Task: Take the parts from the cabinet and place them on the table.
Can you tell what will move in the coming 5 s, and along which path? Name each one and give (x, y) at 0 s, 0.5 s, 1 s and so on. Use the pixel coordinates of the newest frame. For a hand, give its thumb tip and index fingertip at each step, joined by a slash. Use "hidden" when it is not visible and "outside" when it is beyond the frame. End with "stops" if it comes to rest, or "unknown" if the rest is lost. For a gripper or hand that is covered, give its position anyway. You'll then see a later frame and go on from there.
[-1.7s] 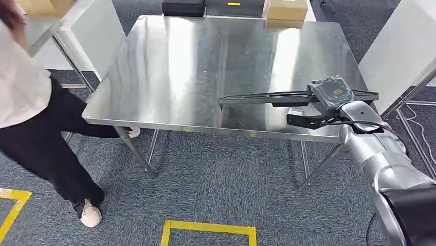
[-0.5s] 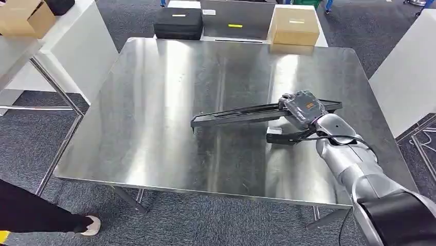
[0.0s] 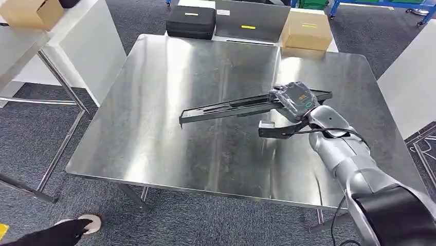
black plastic bracket: (255, 107) (249, 111) (244, 115) (243, 115) (243, 114) (238, 115) (236, 116) (235, 116) (220, 110) (95, 114) hidden
right robot hand: (274, 105)/(271, 92) (290, 99)/(292, 74) (303, 94)/(308, 59) outside outside outside outside outside outside outside outside
human hand on the right: outside outside outside outside outside outside (74, 149)/(76, 156) (117, 133)/(117, 143) (161, 104)/(158, 118) outside outside
human hand on the left: outside outside outside outside outside outside outside outside (107, 66)/(119, 66) (49, 84)/(63, 82) outside

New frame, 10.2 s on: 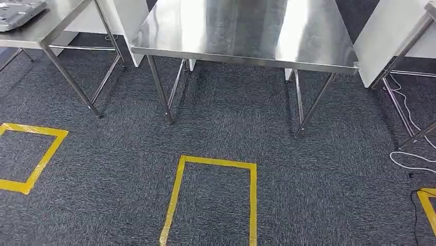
human hand on the right: outside outside outside (53, 88)/(50, 93) outside (14, 77)/(18, 83) (32, 71)/(35, 77) (69, 54)/(71, 60) (134, 40)/(134, 45) (195, 30)/(193, 35) (237, 22)/(234, 27)

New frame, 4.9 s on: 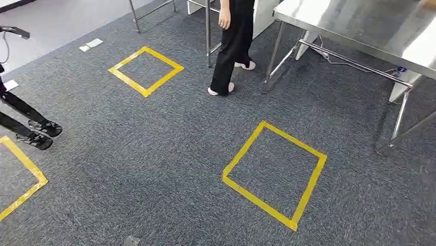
human hand on the right: (230, 24)/(226, 29) (267, 13)/(263, 18) (318, 22)/(314, 26) (360, 30)/(354, 34) (417, 52)/(411, 55) outside outside outside outside outside outside

